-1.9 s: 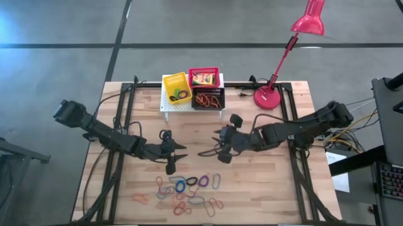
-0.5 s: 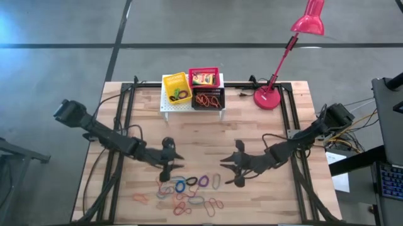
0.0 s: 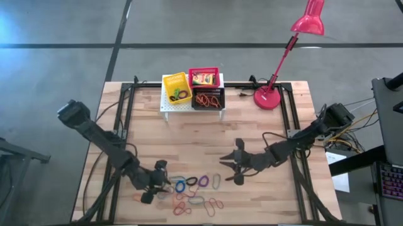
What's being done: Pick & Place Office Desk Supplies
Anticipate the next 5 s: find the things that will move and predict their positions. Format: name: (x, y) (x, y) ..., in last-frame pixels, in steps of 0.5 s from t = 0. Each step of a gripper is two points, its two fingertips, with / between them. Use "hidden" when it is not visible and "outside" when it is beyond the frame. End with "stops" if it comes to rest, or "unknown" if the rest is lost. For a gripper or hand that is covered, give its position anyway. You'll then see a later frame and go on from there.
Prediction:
blue hair tie: (180, 186) (180, 186) (180, 186) (180, 186) (179, 188) (186, 142) (174, 76) (174, 82) (177, 88) stops
robot's left gripper: (171, 185)/(168, 192) (174, 186)/(172, 193) (178, 188)/(174, 194) (176, 186)/(173, 192) (174, 187)/(174, 188) (178, 145)/(178, 145) (169, 78)/(169, 78) (170, 81)/(171, 81) (172, 86)/(173, 88) (167, 83)/(172, 89) (166, 84)/(170, 90)
robot's right gripper: (219, 162)/(220, 159) (219, 159)/(219, 156) (219, 159)/(219, 156) (219, 159)/(219, 157) (219, 159)/(219, 157) (218, 157)/(219, 154) stops

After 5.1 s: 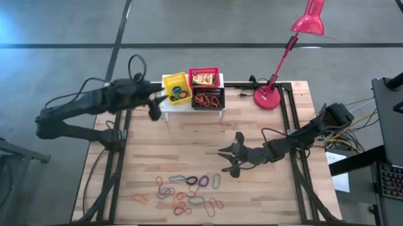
light blue rubber band: (216, 181) (216, 181) (216, 181) (216, 181) (210, 168) (194, 135) hidden hidden hidden (215, 101) (215, 101)
robot's left gripper: (165, 89)/(168, 95) (163, 120)/(165, 127) (163, 141)/(165, 147) (165, 142)/(167, 148) (165, 141)/(167, 147) stops
robot's right gripper: (218, 153)/(218, 151) (218, 157)/(218, 155) (218, 172)/(218, 168) (214, 179)/(213, 173) (217, 173)/(217, 173) (192, 135)/(192, 135) (202, 91)/(202, 91) (211, 95)/(211, 95) (212, 98)/(216, 92) (209, 149)/(211, 142) (214, 180)/(213, 173)

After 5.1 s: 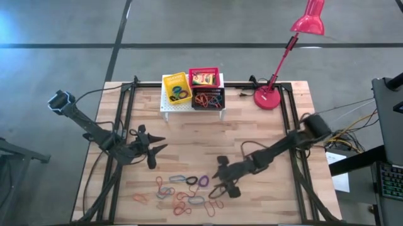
purple hair tie: (203, 181) (203, 181) (202, 176) (201, 170) (198, 166) (194, 165) (189, 164) (180, 130) (177, 91) (179, 82) hidden
robot's left gripper: (166, 138)/(168, 144) (166, 137)/(168, 143) (166, 137)/(169, 143) (179, 147)/(180, 154) (198, 157)/(197, 170) (200, 165)/(199, 172) (197, 168)/(197, 170) (181, 126)/(181, 128) (173, 83)/(174, 84) (179, 80)/(181, 81) (175, 75)/(180, 80)
robot's right gripper: (214, 186)/(212, 178) (209, 188)/(206, 183) (211, 182)/(210, 182) (205, 171)/(204, 170) (200, 171)/(200, 170) (200, 172)/(200, 170) (202, 169)/(201, 164) (201, 160)/(201, 155) stops

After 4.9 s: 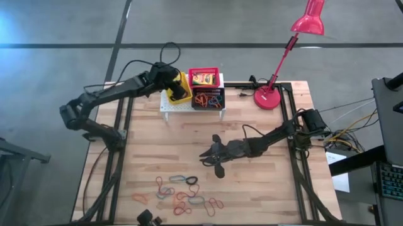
light blue rubber band: (178, 179) (178, 179) (178, 179) (178, 179) (178, 179) (178, 179) (179, 175) (183, 160) (185, 157) stops
robot's left gripper: (176, 77)/(181, 82) (176, 84)/(181, 92) (180, 140)/(180, 149) (168, 166)/(167, 174) (172, 172)/(171, 180) (173, 176)/(172, 181) (173, 173)/(173, 174) (180, 156)/(180, 157) stops
robot's right gripper: (199, 160)/(199, 157) (199, 160)/(199, 157) (202, 170)/(201, 166) (200, 171)/(199, 164) (199, 170)/(198, 165) (200, 170)/(199, 165) (200, 170)/(199, 165) (195, 162)/(195, 155) (191, 161)/(191, 153) (190, 158)/(191, 151) (190, 156)/(190, 153)

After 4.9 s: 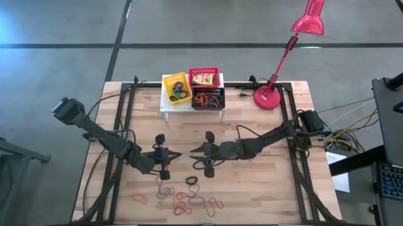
light blue rubber band: (185, 155) (195, 153) (202, 137) (207, 110) (210, 101) stops
robot's right gripper: (190, 156)/(190, 152) (195, 151)/(195, 151) (209, 136)/(209, 135) (212, 101)/(212, 101) (212, 99)/(214, 97) (213, 100)/(216, 95) (210, 152)/(210, 145) (198, 180)/(197, 175) (195, 182)/(192, 175) stops

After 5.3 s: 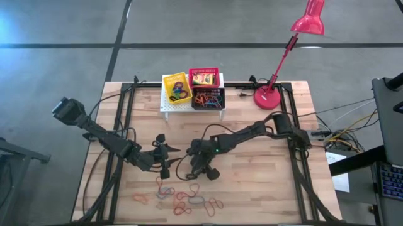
black hair tie: (191, 176) (191, 169) (191, 169) (191, 169) (196, 169) (199, 169) (196, 165) (195, 164) (193, 161) (183, 117) hidden
robot's left gripper: (181, 151)/(182, 158) (181, 151)/(182, 158) (181, 151)/(182, 158) (181, 149)/(182, 156) (181, 147)/(182, 154) (181, 149)/(182, 156) (192, 162)/(191, 169) (195, 161)/(194, 167) (194, 163)/(194, 164) (181, 119)/(182, 120) (172, 78)/(173, 79)
robot's right gripper: (195, 176)/(192, 173) (196, 171)/(195, 169) (199, 164)/(199, 164) (194, 173)/(191, 168) (199, 165)/(199, 164) (204, 165)/(204, 165) (199, 164)/(199, 164) (199, 164)/(199, 164) (199, 163)/(199, 162) (199, 151)/(200, 148) (197, 153)/(198, 150)

